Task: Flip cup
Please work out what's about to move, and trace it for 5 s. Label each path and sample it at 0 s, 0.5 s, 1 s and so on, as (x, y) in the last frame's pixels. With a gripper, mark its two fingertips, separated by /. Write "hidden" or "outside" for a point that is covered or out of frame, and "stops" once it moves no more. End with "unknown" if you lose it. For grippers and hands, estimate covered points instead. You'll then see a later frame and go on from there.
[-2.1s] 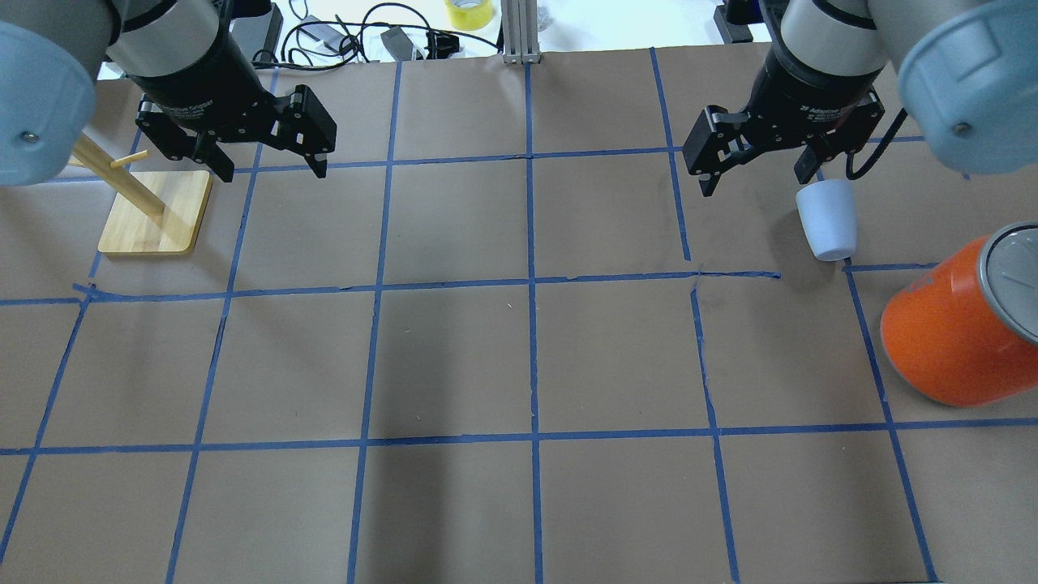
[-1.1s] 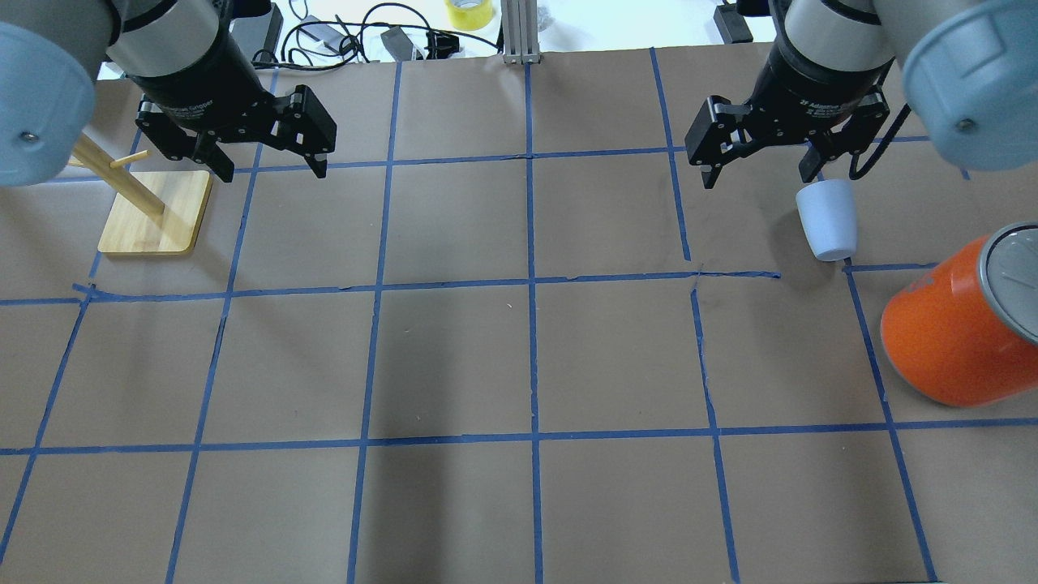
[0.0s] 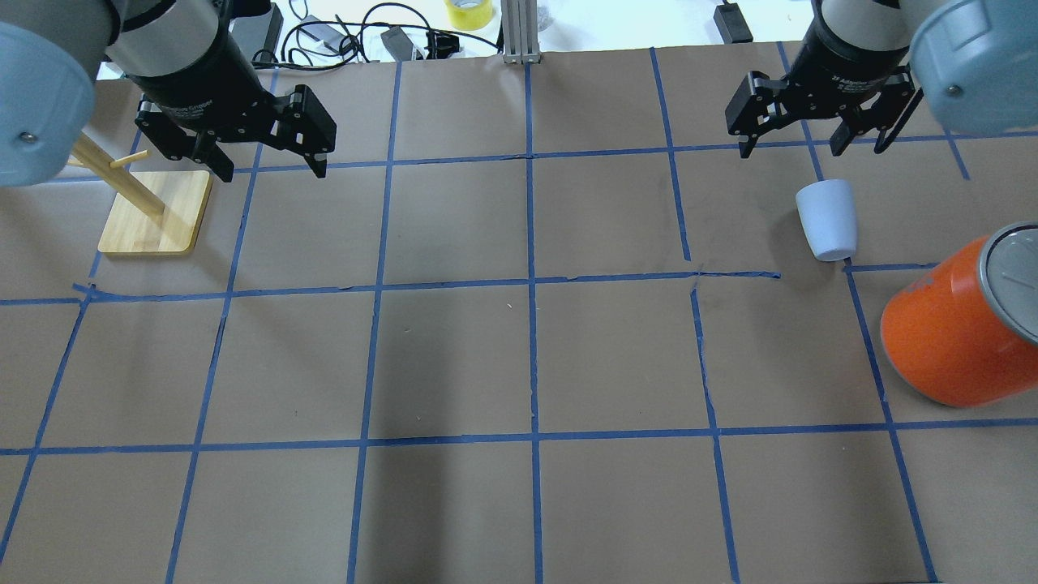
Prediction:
robot's right gripper: (747, 150)/(830, 149) (808, 126)/(880, 122) (804, 155)/(866, 149) (802, 178)/(861, 173) (799, 188)/(856, 184) (794, 198)/(850, 195) (793, 206)/(848, 202) (794, 211)/(841, 209) (805, 218)/(828, 216) (810, 220)/(826, 218) (790, 209)/(805, 204)

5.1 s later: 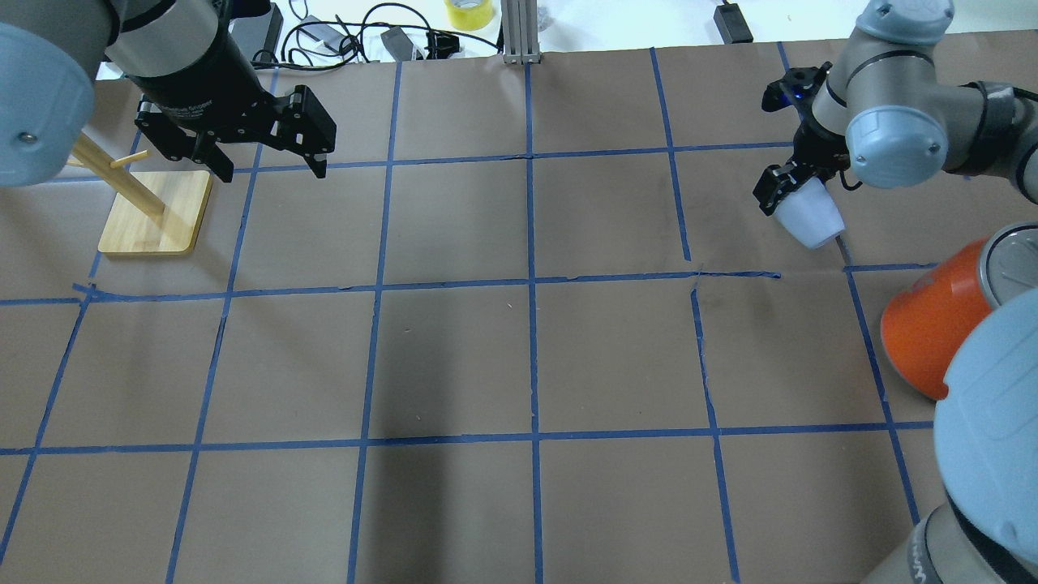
pale blue cup: (806, 211) (707, 207) (630, 210) (560, 228) (516, 250) (501, 260) (496, 260) stops
robot's left gripper: (235, 175)/(319, 170) (235, 175)/(319, 170) (235, 175)/(319, 170) (235, 176)/(319, 170) (235, 175)/(319, 170) (235, 175)/(319, 170) (235, 177)/(319, 172) (240, 184)/(323, 180) (243, 184)/(325, 179) (240, 179)/(317, 171) (253, 204)/(315, 190)
robot's right gripper: (774, 207)/(788, 200) (671, 210)/(681, 198) (610, 221)/(615, 207) (539, 239)/(541, 224) (499, 261)/(499, 245) (481, 271)/(481, 256) (479, 269)/(479, 253) (479, 271)/(480, 256) (477, 283)/(478, 254) (472, 291)/(475, 246) (473, 282)/(479, 234)

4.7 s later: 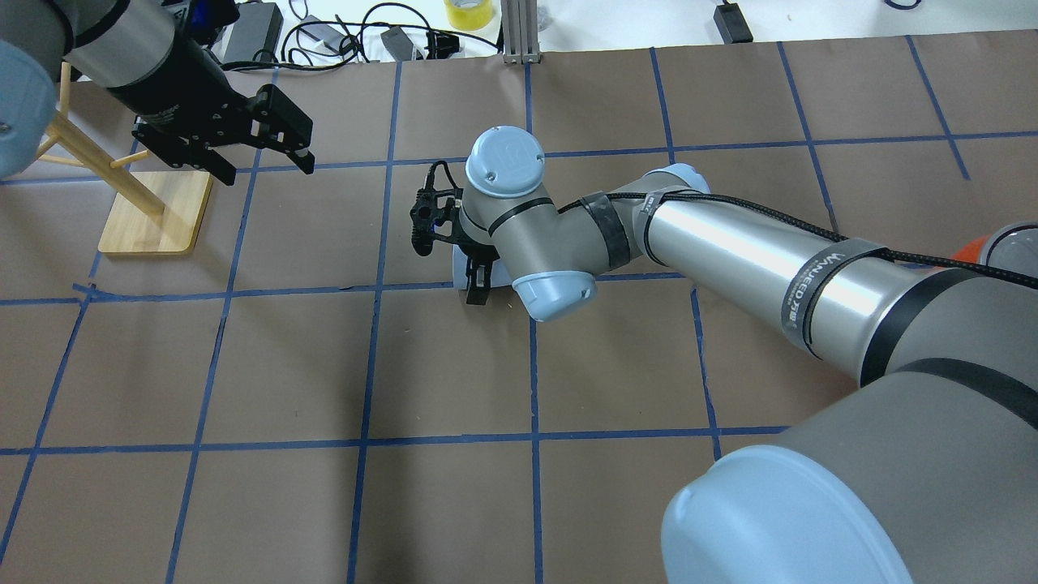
pale blue cup: (490, 263) (490, 263) (490, 263) (490, 263) (490, 263) (491, 262) (482, 249) (417, 183) (322, 148) (294, 165) (294, 185)
robot's left gripper: (239, 180)/(310, 169) (278, 221)/(334, 207) (350, 222)/(391, 199) (386, 228)/(420, 202) (428, 247)/(459, 220) (464, 261)/(497, 238) (484, 243)/(493, 237) (433, 164)/(436, 163) (339, 138)/(342, 139) (312, 159)/(315, 160) (314, 183)/(318, 184)
robot's right gripper: (473, 291)/(476, 243) (475, 273)/(486, 221) (530, 241)/(549, 189) (599, 218)/(626, 166) (648, 213)/(685, 161) (676, 230)/(725, 188) (705, 231)/(765, 188) (715, 228)/(781, 188) (721, 220)/(797, 186) (722, 207)/(809, 185) (723, 205)/(811, 184)

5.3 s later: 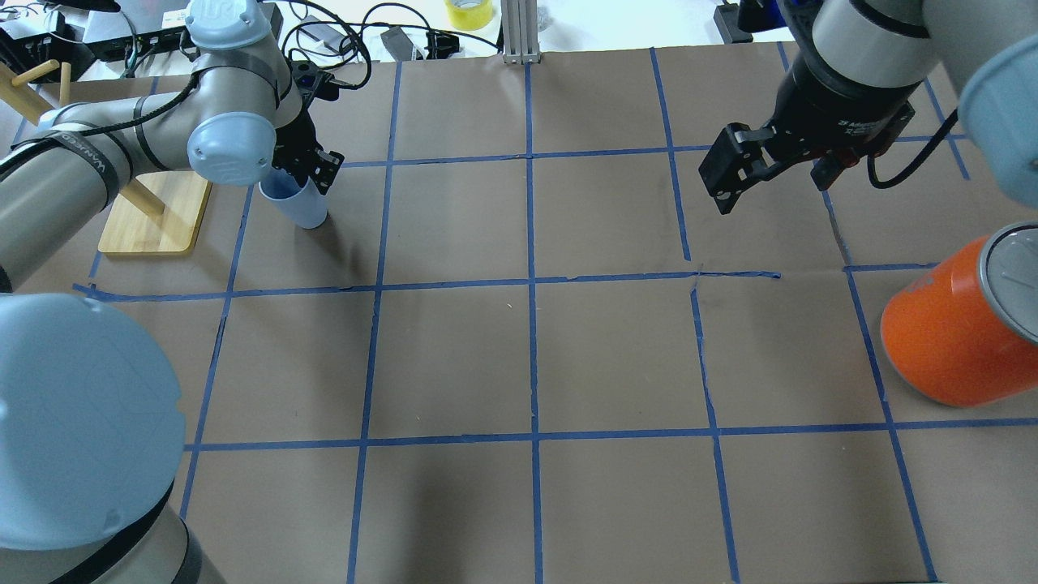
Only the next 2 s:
robot's left gripper: (307, 183)/(324, 188) (274, 151)/(325, 166) (232, 121)/(301, 135) (207, 152)/(289, 159) (220, 177)/(302, 178)

